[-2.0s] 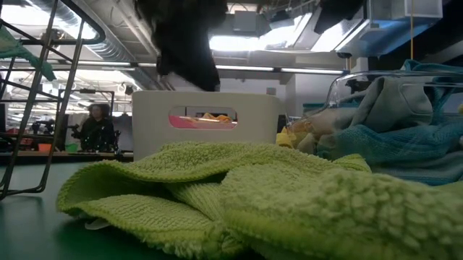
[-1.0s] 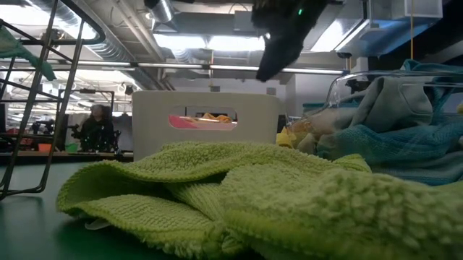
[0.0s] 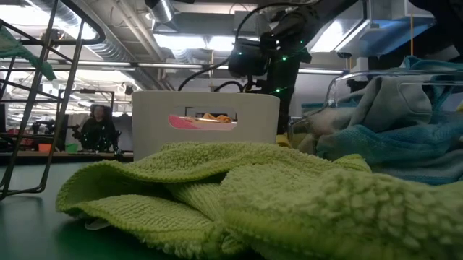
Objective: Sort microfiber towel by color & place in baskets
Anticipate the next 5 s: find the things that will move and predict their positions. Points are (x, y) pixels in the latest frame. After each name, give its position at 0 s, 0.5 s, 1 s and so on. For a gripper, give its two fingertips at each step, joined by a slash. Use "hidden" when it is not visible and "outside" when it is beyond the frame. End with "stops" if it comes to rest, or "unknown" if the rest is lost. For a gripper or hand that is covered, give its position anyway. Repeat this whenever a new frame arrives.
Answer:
yellow towel: (281, 147) (281, 147) (281, 146) (279, 139) (272, 113) (280, 61) (344, 16) (445, 25) hidden (445, 36) (458, 90)
robot's left gripper: outside (195, 0)/outside (195, 0)/outside outside (161, 0)/outside (170, 29)/(169, 23) (170, 34)/(169, 27) (170, 32)/(170, 25) stops
robot's right gripper: (259, 157)/(261, 153) (259, 155)/(260, 153) (260, 147)/(260, 147) (261, 131)/(261, 131) (262, 85)/(262, 85) (286, 14)/(286, 15) outside outside outside outside outside

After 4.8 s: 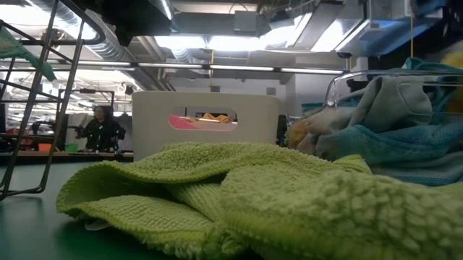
yellow towel: (456, 76) (460, 112) (460, 119) (460, 119) (460, 119) (460, 119) (460, 119) (460, 119) (460, 119) (454, 125) (450, 126)
clear bin with blue towels: (394, 127) (394, 127) (394, 127) (394, 127) (394, 127) (394, 127) (394, 127) (394, 127) (393, 127) (374, 125) (372, 128)
robot's right gripper: outside outside outside outside outside outside outside (353, 4)/(330, 42) (336, 110)/(311, 121) (320, 157)/(295, 157) (322, 98)/(297, 110)

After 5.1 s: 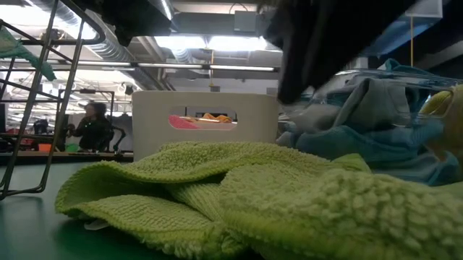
lime green towel: (268, 202) (268, 202) (269, 201) (266, 205) (264, 159) (163, 76) hidden hidden hidden hidden (25, 42)
white plastic basket: (206, 139) (206, 139) (206, 139) (203, 139) (196, 141) stops
robot's left gripper: (171, 31)/(171, 24) (171, 31)/(171, 24) (171, 31)/(170, 24) (171, 30)/(170, 23) (170, 30)/(170, 22) (169, 9)/outside (169, 8)/outside (169, 8)/outside outside outside outside
robot's right gripper: (314, 66)/(288, 85) (325, 82)/(294, 98) (347, 211)/(309, 197) (342, 212)/(322, 204) (354, 110)/(346, 112) outside outside outside outside outside outside

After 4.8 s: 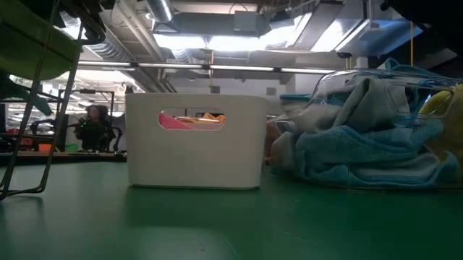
lime green towel: (25, 40) (24, 44) (22, 49) stops
robot's left gripper: outside outside outside outside outside outside outside outside outside (131, 12)/(126, 6) (119, 24)/(114, 18)
robot's right gripper: outside outside outside outside outside outside outside outside outside (386, 33)/(385, 35) (395, 35)/(394, 36)

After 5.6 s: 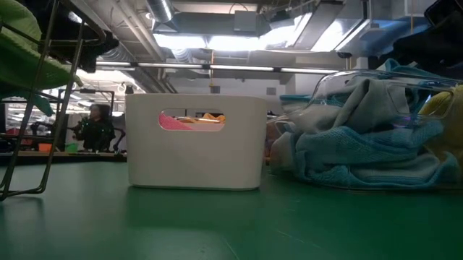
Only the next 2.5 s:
robot's left gripper: (117, 39)/(111, 33) (120, 49)/(115, 44) (120, 61)/(114, 56) stops
robot's right gripper: (396, 38)/(395, 40) (391, 49)/(390, 51) (392, 50)/(390, 51) (392, 50)/(390, 51) (390, 61)/(388, 62) (390, 61)/(388, 62)

